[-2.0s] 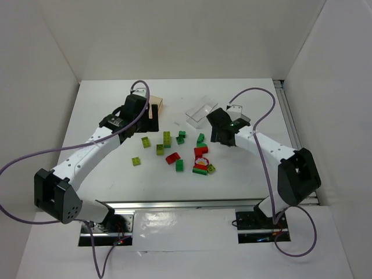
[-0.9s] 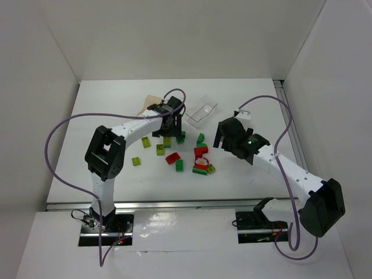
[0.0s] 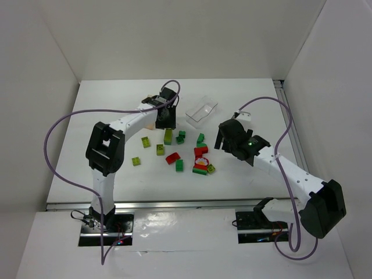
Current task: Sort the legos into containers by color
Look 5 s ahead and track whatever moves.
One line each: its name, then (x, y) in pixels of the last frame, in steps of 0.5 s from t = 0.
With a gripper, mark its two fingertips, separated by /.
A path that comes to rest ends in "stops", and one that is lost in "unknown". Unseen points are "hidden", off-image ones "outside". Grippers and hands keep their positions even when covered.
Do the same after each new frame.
long lime brick: (168, 135) (168, 136) (170, 134) (179, 123) (181, 130) (178, 130) (176, 129) (168, 124) (161, 118) (159, 115) (162, 114)
flat green plate: (168, 137) (168, 138) (170, 136) (182, 125) (183, 132) (181, 132) (179, 131) (171, 126) (164, 119) (162, 116) (164, 115)
small green brick: hidden hidden hidden (187, 124) (189, 131) (187, 130) (188, 129) (194, 128) hidden hidden (194, 115)
small green brick: (167, 142) (167, 142) (170, 140) (183, 132) (185, 137) (182, 137) (181, 136) (173, 130) (167, 123) (164, 120) (167, 119)
robot's left gripper: (164, 129)/(173, 128) (163, 133)/(174, 133) (167, 131)/(173, 132) (187, 119)/(190, 120) (190, 125)/(190, 126) (188, 125)/(188, 127) (188, 126)/(187, 127) (176, 119)/(176, 119) (165, 112)/(168, 111) stops
robot's right gripper: (220, 143)/(237, 146) (219, 143)/(236, 147) (218, 144)/(235, 147) (196, 142)/(211, 138) (190, 137)/(202, 131) (187, 133)/(195, 130) (185, 133)/(188, 131) (192, 131)/(196, 130) (204, 117)/(211, 118) (201, 107)/(208, 108) (197, 106)/(208, 107)

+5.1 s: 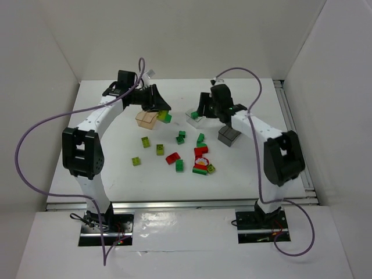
long lime brick: (163, 114) (165, 112) (166, 110) (165, 110) (162, 111) (160, 114) (162, 123) (165, 134) (165, 136) (164, 136) (166, 131)
flat green plate: (165, 115) (168, 114) (169, 112) (167, 112) (165, 112) (163, 114) (165, 124) (167, 135) (166, 137) (165, 137) (167, 133)
small green brick: (167, 119) (170, 117) (171, 116) (170, 116) (178, 116) hidden hidden hidden (205, 109) (205, 109) hidden
robot's left gripper: (166, 110)/(169, 109) (173, 108)/(174, 107) (174, 107)/(174, 106) (173, 107)/(174, 106) (169, 107)/(170, 106) (162, 110)/(165, 108) (168, 116)/(173, 116) (162, 134)/(173, 134) (160, 136)/(170, 137) (159, 136)/(169, 137) (161, 136)/(166, 136)
robot's right gripper: (198, 110)/(209, 111) (179, 115)/(186, 113) (171, 119)/(175, 118) (169, 120)/(171, 119) (175, 120)/(177, 120) (197, 107)/(203, 108) (198, 113)/(210, 114) (201, 110)/(215, 112) (204, 108)/(218, 109) (204, 109)/(217, 110) (202, 110)/(215, 112)

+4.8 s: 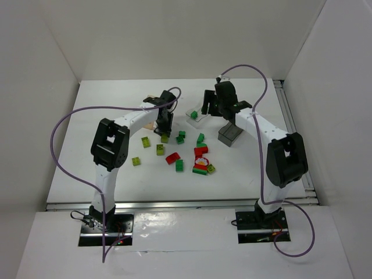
long lime brick: (165, 136) (168, 123) (171, 114) (175, 112) (176, 113) (176, 113) (179, 113) (169, 105) (156, 110) (148, 115) (148, 116)
flat green plate: (166, 137) (170, 124) (174, 115) (178, 113) (179, 114) (180, 115) (182, 115) (190, 118) (199, 112) (202, 112) (201, 114)
robot's left gripper: (162, 135)/(167, 136) (164, 133)/(169, 134) (170, 109)/(172, 109) (174, 112)/(175, 112) (174, 113)/(174, 113) (175, 114)/(175, 114) (177, 113)/(177, 113) (167, 105)/(168, 104) (148, 105)/(153, 104) (143, 111)/(148, 111) (139, 112)/(152, 111)
robot's right gripper: (202, 110)/(216, 111) (201, 111)/(214, 112) (197, 111)/(204, 110) (183, 116)/(186, 113) (178, 115)/(179, 113) (178, 114)/(179, 113) (183, 114)/(184, 114) (190, 117)/(192, 116) (201, 101)/(206, 102) (200, 107)/(207, 109) (199, 105)/(211, 107)

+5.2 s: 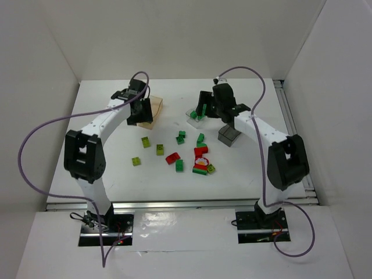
small lime brick: (145, 142) (145, 142) (147, 134) (151, 108) (155, 109) stops
small lime brick: (136, 161) (136, 161) (136, 161) (136, 161) (136, 161) (136, 161) (139, 155) (144, 127) (147, 111) stops
small lime brick: (160, 149) (160, 149) (160, 149) (160, 149) (160, 149) (160, 149) (160, 149) (160, 149) (160, 149) (160, 149) (157, 141)
robot's left gripper: (136, 124)/(149, 122) (137, 147)/(150, 142) (142, 143)/(147, 141) (146, 107)/(152, 106) (133, 124)/(148, 119) (129, 165)/(143, 158) (136, 158)/(140, 156) (143, 120)/(147, 118) (139, 124)/(154, 120) (151, 148)/(165, 146) (153, 143)/(159, 142)
robot's right gripper: (197, 110)/(213, 112) (198, 126)/(214, 126) (197, 125)/(213, 126) (199, 124)/(215, 125) (200, 127)/(216, 128) (198, 129)/(214, 129) stops

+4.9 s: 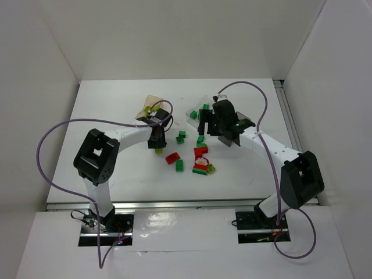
small lime brick: (159, 149) (150, 112) hidden hidden (148, 113) (148, 113) (148, 113) (148, 113) hidden (148, 113) (148, 113)
rectangular green brick: (179, 165) (179, 165) (179, 165) (179, 165) (179, 165) hidden hidden (184, 142) (187, 142) (188, 146) (189, 149)
small green brick: (179, 169) (179, 169) (179, 169) (179, 169) (179, 169) hidden hidden (181, 141) (183, 140) (184, 144) (185, 146)
robot's left gripper: (155, 147)/(160, 146) (145, 109)/(150, 107) (142, 119)/(157, 117) (151, 153)/(166, 152) (128, 147)/(143, 141) (127, 147)/(143, 141) (128, 146)/(143, 140) (137, 146)/(152, 143) (162, 145)/(172, 145) (175, 144)/(177, 147) (185, 145)/(185, 147)
robot's right gripper: (199, 130)/(215, 130) (200, 130)/(216, 130) (199, 130)/(216, 131) (197, 133)/(213, 133) (171, 162)/(188, 156) (172, 171)/(184, 167) (177, 158)/(184, 156) (181, 149)/(186, 146) (188, 145)/(191, 143) (189, 150)/(190, 147) (189, 152)/(190, 149)

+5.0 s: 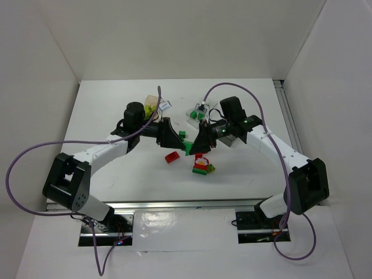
rectangular green brick: (189, 149) (189, 149) (189, 149) (189, 148) (188, 148) (188, 148) (193, 134) (198, 119) (203, 108) (203, 112) (203, 112)
small green brick: (185, 146) (185, 147) (185, 146) (185, 146) (184, 146) (184, 145) (180, 135) (176, 123) (178, 115) (187, 111) (205, 107)
robot's left gripper: (185, 144)/(185, 147) (186, 143)/(186, 144) (190, 149)/(190, 151) (189, 148)/(188, 150) (186, 142)/(185, 143) (185, 141)/(184, 143) (183, 140)/(183, 141) (173, 121)/(175, 120) (175, 114)/(178, 112) (182, 112)/(185, 110) (196, 105)/(201, 104)
robot's right gripper: (189, 152)/(190, 149) (190, 153)/(190, 150) (189, 153)/(190, 150) (189, 152)/(190, 149) (189, 152)/(190, 149) (189, 152)/(189, 149) (190, 149)/(191, 147) (195, 123)/(201, 123) (198, 104)/(205, 104) (200, 107)/(215, 109) (227, 114)/(242, 121)

